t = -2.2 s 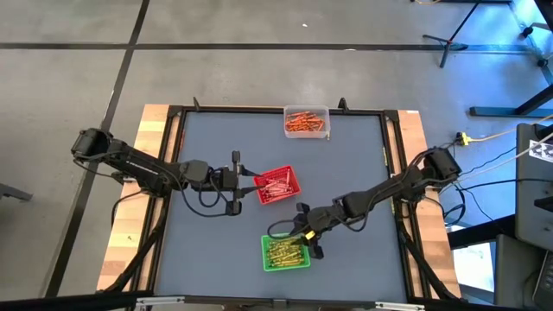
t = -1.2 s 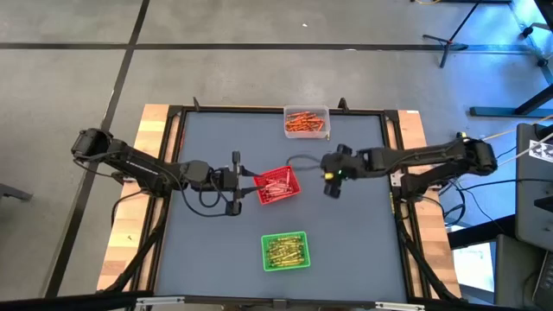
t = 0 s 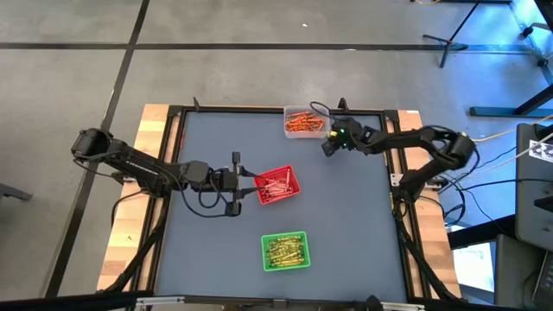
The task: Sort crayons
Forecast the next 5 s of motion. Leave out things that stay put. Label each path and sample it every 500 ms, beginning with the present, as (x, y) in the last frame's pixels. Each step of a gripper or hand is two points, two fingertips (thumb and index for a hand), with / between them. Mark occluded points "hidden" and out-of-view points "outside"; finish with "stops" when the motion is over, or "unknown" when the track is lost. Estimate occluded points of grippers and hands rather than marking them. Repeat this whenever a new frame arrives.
clear tub of orange crayons: (307, 122) (302, 121) (294, 122) stops
yellow crayon: (328, 133) hidden (321, 129) hidden (322, 172) (301, 204) (288, 235) (284, 248) stops
robot's right gripper: (328, 139)/(335, 135) (323, 139)/(329, 134) (328, 139)/(329, 138) (338, 140)/(338, 140) (331, 164)/(331, 163) (308, 204)/(308, 203) (295, 240)/(294, 239) (293, 246)/(292, 241) (324, 222)/(325, 210) (374, 204)/(376, 197) (384, 212)/(385, 211)

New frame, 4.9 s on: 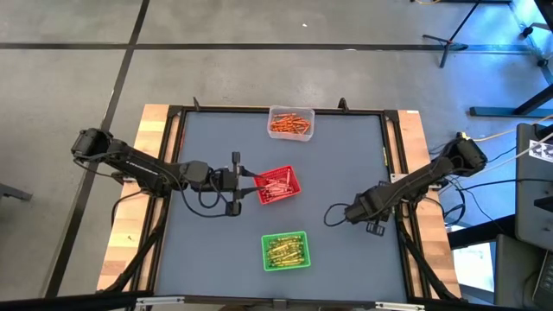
robot's right gripper: (384, 213)/(384, 210) (385, 214)/(385, 214) (395, 220)/(395, 220) (396, 218)/(396, 218) (396, 215)/(396, 215) (390, 200)/(390, 200) (370, 189)/(370, 189) (378, 176)/(378, 176) (382, 170)/(382, 170) (389, 164)/(389, 164) (388, 164)/(388, 164)

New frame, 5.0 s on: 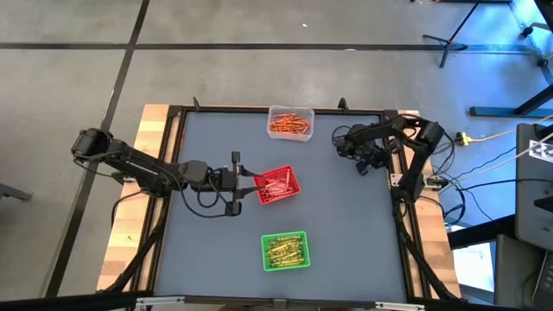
yellow crayon: hidden hidden hidden hidden hidden (336, 139) (337, 141) (331, 146) stops
robot's right gripper: (388, 164)/(388, 164) (387, 165)/(387, 165) (386, 167)/(386, 167) (389, 164)/(389, 164) (391, 162)/(391, 162) (390, 169)/(390, 169) (390, 180)/(390, 180) (386, 193)/(386, 193) (387, 203)/(387, 203) (391, 205)/(391, 205) (393, 206)/(393, 206)

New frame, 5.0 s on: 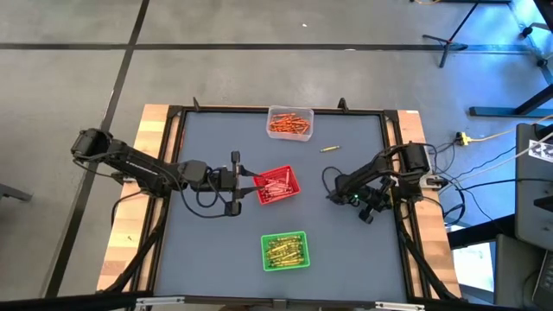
robot's right gripper: (393, 206)/(393, 206) (394, 207)/(394, 207) (390, 196)/(390, 196) (380, 194)/(380, 194) (351, 172)/(351, 172) (333, 152)/(334, 150) (331, 153)/(332, 145) (328, 153)/(328, 149) (328, 151)/(328, 150) (316, 172)/(316, 172) (302, 219)/(302, 218)

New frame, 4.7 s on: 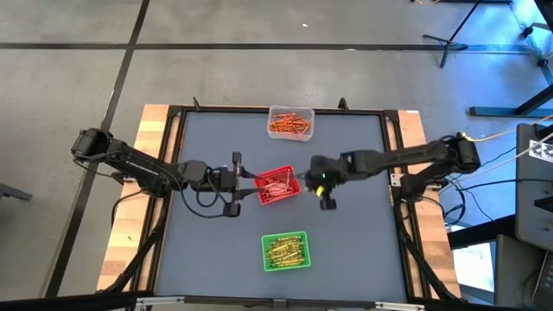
robot's left gripper: (265, 179)/(265, 188) (263, 193)/(262, 202) (260, 194)/(260, 202) (261, 179)/(262, 192) (241, 150)/(245, 161) (235, 137)/(242, 146) (233, 133)/(241, 142) (227, 141)/(239, 153) (220, 136)/(233, 149) (227, 125)/(240, 139) (203, 135)/(215, 149)
robot's right gripper: (310, 189)/(309, 188) (298, 236)/(297, 235) (289, 253)/(287, 248) (307, 247)/(302, 232) (318, 235)/(313, 220) (319, 223)/(317, 208) (317, 221)/(315, 206) (316, 221)/(315, 206) (316, 220)/(315, 206) (317, 219)/(316, 204) (318, 209)/(318, 195)

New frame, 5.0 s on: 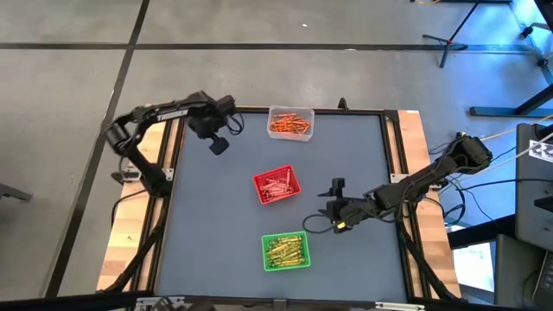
hand on the left: outside (166, 306)/(149, 300) (166, 295)/(148, 285) (163, 289)/(144, 277) (163, 289)/(145, 279) (164, 294)/(147, 283) (166, 298)/(149, 288) (165, 300)/(148, 291) (164, 297)/(148, 287) (165, 290)/(149, 278) (160, 292)/(142, 281)
robot's left gripper: (203, 135)/(215, 149) (187, 131)/(195, 148) (186, 129)/(189, 145) (183, 127)/(185, 143) (181, 130)/(183, 145) (181, 135)/(184, 150) (181, 134)/(185, 150) (181, 135)/(185, 151) (177, 123)/(179, 141) stops

